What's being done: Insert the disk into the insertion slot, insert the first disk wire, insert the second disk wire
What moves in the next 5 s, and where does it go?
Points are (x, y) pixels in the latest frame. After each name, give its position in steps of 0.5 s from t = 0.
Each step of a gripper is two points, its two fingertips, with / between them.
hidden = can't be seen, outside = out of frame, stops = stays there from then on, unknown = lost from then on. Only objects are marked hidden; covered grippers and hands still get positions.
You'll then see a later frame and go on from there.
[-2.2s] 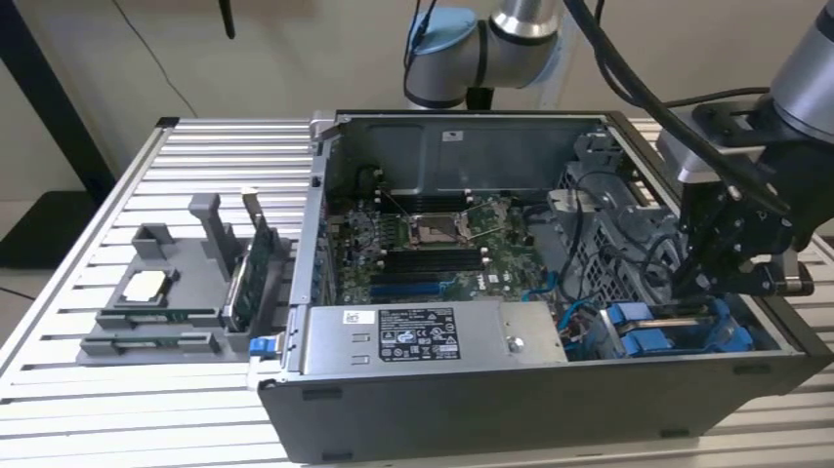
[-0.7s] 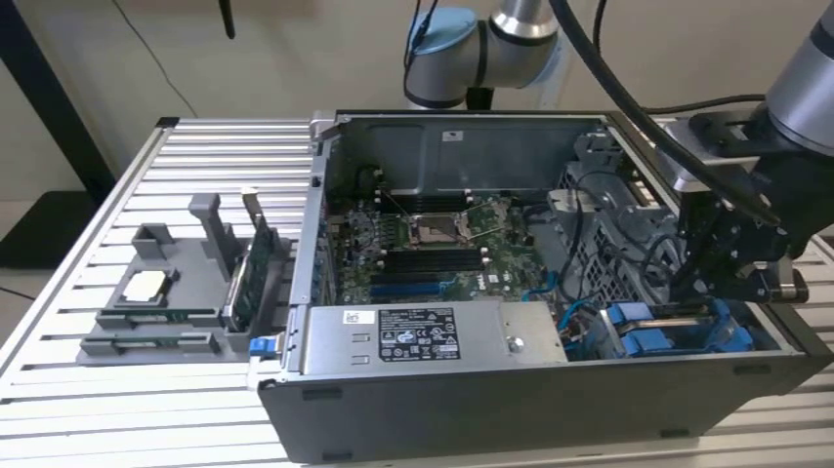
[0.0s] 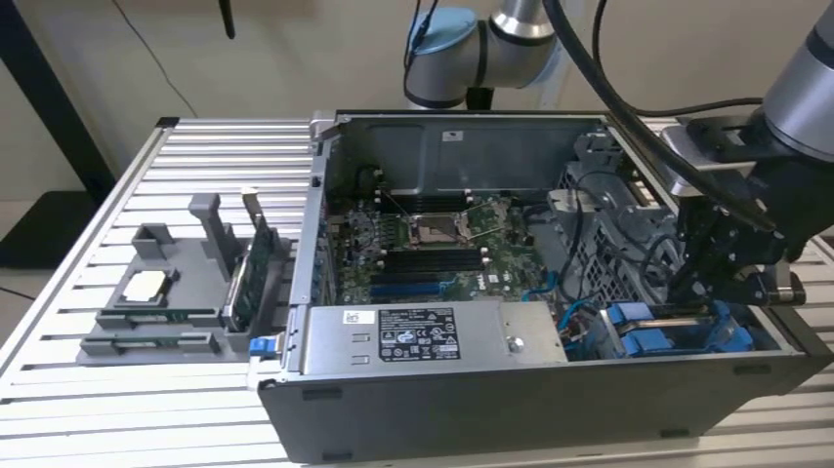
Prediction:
gripper: (682, 290)/(685, 295) (684, 287)/(687, 292) (684, 284)/(688, 291) (681, 281)/(688, 294) (683, 276)/(690, 290) (692, 263)/(699, 277) (690, 256)/(698, 270) (680, 257)/(687, 270) (674, 254)/(681, 267) stops

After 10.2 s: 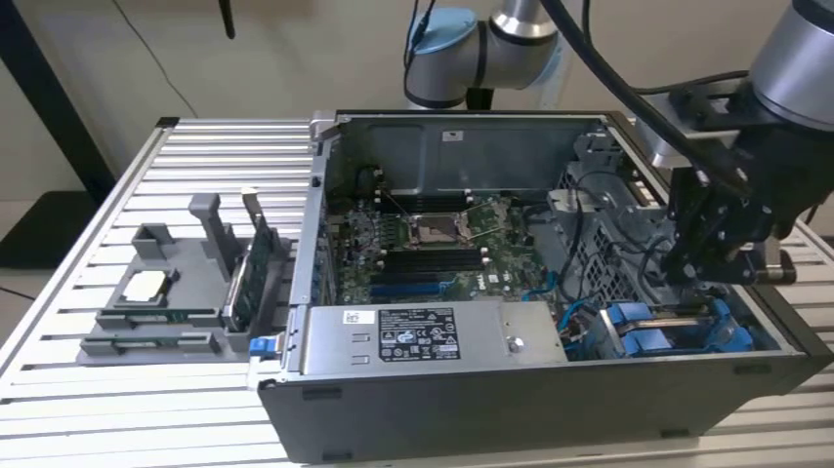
gripper: (673, 271)/(677, 278) (673, 274)/(676, 280) (674, 278)/(677, 284) (674, 285)/(677, 290) (675, 290)/(678, 296) (672, 294)/(675, 300) stops

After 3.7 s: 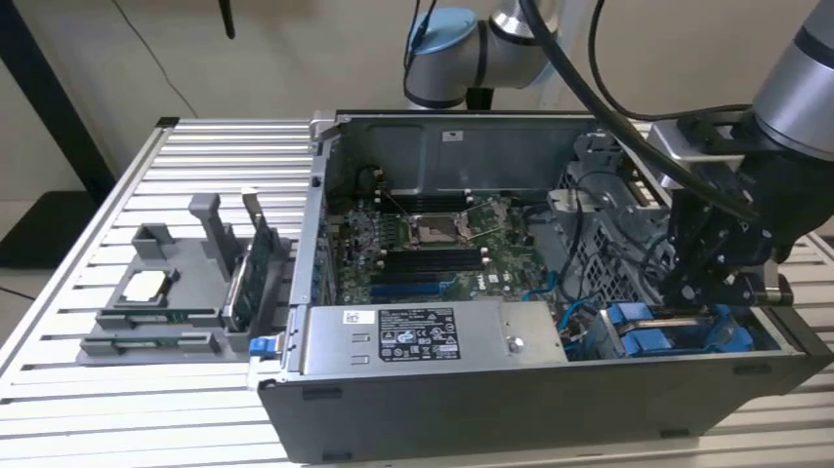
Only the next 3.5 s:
gripper: (672, 295)/(675, 301) (672, 294)/(674, 299) (671, 294)/(674, 300) (669, 297)/(672, 303) (668, 297)/(671, 304) (676, 280)/(683, 293) (688, 263)/(695, 276) (692, 258)/(699, 271)

